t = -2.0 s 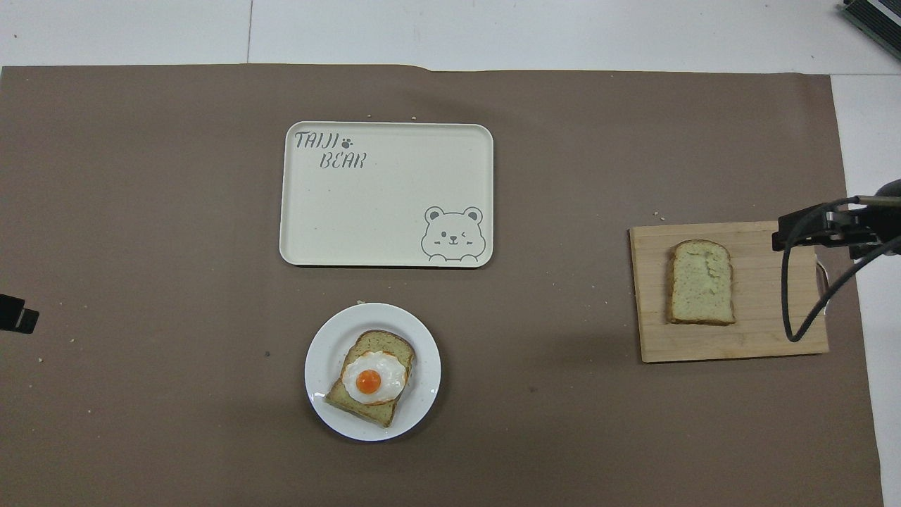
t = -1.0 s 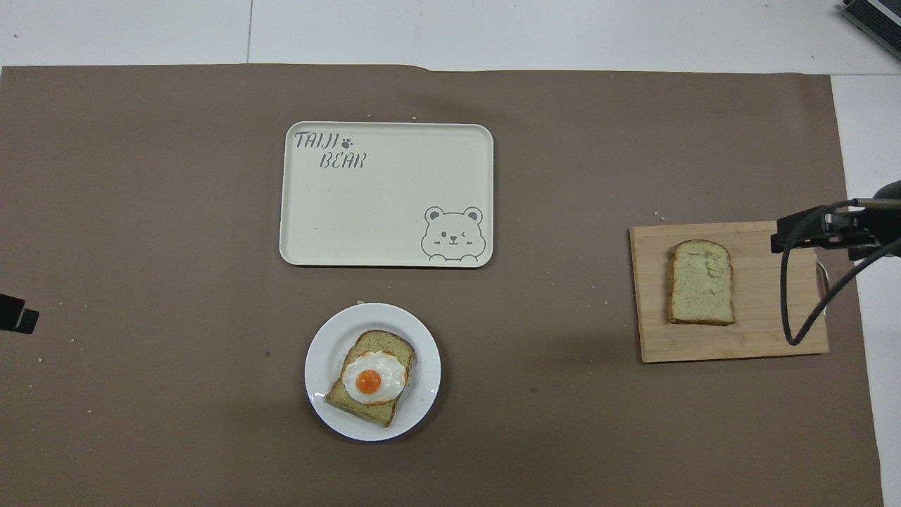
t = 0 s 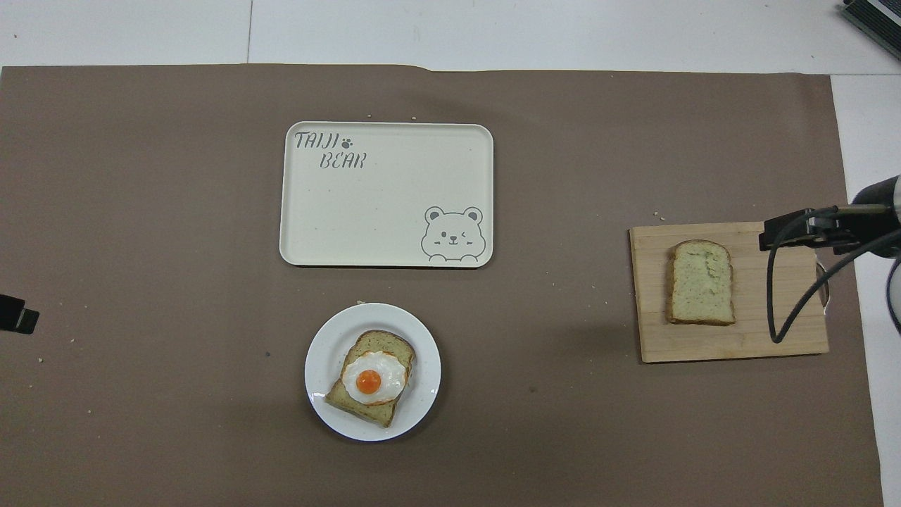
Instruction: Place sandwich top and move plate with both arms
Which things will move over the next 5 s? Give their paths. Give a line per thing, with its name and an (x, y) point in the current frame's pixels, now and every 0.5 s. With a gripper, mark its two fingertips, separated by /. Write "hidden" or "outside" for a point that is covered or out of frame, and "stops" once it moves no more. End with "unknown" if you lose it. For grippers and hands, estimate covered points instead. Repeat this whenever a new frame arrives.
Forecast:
plain bread slice: (701, 282) (701, 282) (701, 282) (704, 283) (709, 288) (709, 281) (652, 270) (537, 290) (468, 320) (384, 365) (371, 372)
robot's right gripper: (805, 250)/(741, 248) (775, 273)/(722, 273) (745, 291)/(711, 291) (728, 290)/(719, 290) (733, 295)/(726, 295) (731, 284)/(724, 284) (678, 275)/(671, 275) (562, 298)/(555, 297) (459, 352)/(452, 352) (399, 389)/(392, 387) (405, 375)/(381, 364)

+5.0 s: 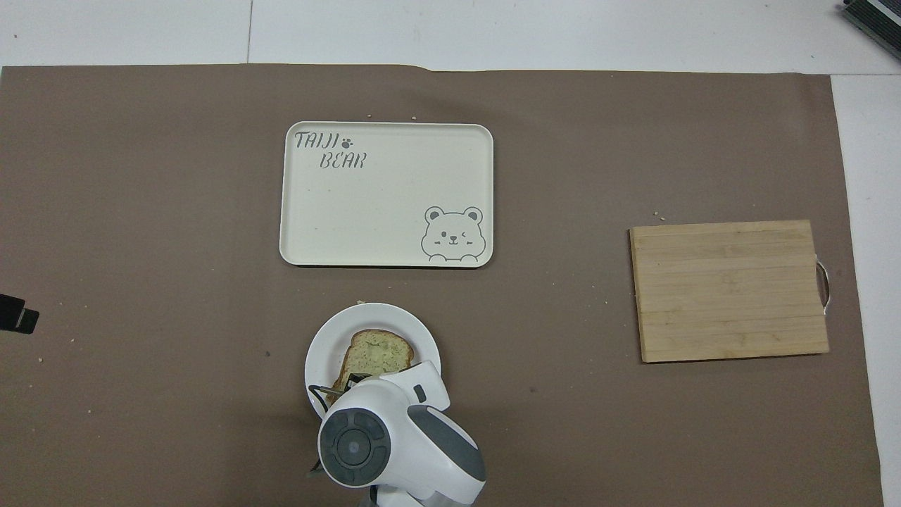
robot's left gripper: (16, 325)/outside (16, 325)/outside (16, 325)/outside (16, 325)/outside (16, 325)/outside (16, 325)/outside (16, 325)/outside (2, 342)/outside (129, 317)/(73, 314) (242, 339)/(212, 332) (290, 353)/(273, 348)
robot's right gripper: (405, 375)/(382, 365) (470, 325)/(414, 300) (618, 257)/(552, 244) (786, 232)/(717, 236) (851, 236)/(781, 237) (848, 239)/(778, 240) (844, 238)/(774, 240) (847, 245)/(776, 246) (859, 248)/(787, 250) stops

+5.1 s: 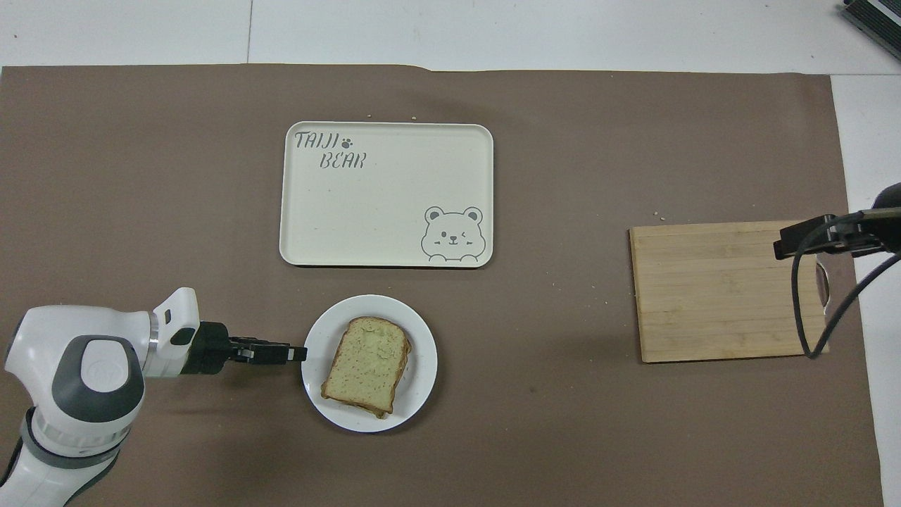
plain bread slice: (366, 365) (367, 365) (366, 350) (346, 250) (351, 180) (371, 170) stops
round white plate: (369, 363) (369, 364) (367, 348) (346, 252) (348, 182) (367, 174) stops
bread slice with fried egg: (367, 369) (368, 370) (366, 354) (346, 257) (351, 187) (370, 177) stops
robot's left gripper: (301, 353)/(285, 349) (315, 364)/(312, 363) (310, 355)/(309, 355) (284, 255)/(284, 256) (300, 202)/(299, 203) (322, 195)/(320, 198) (315, 186)/(296, 199) (280, 181)/(247, 189) (201, 194)/(153, 191) (96, 215)/(25, 200) (13, 286)/outside

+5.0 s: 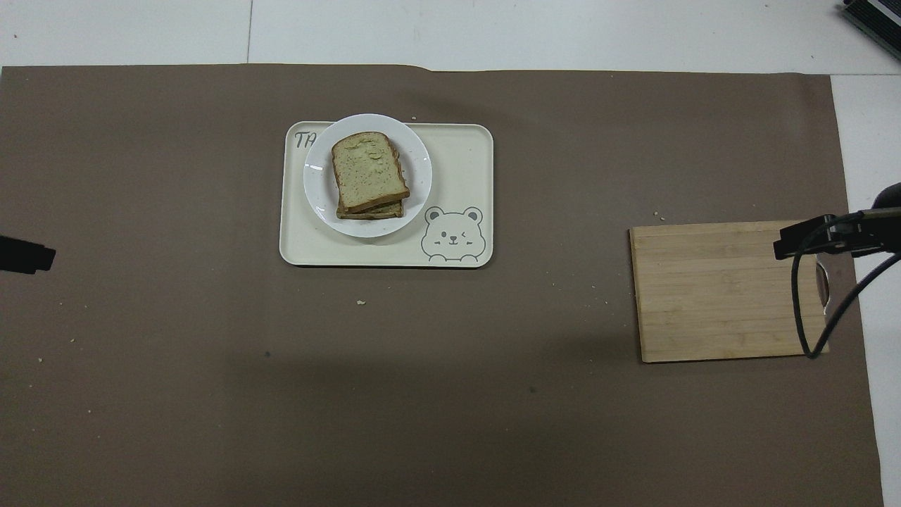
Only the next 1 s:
robot's left gripper: (14, 285)/outside (15, 278)/outside (12, 264)/outside

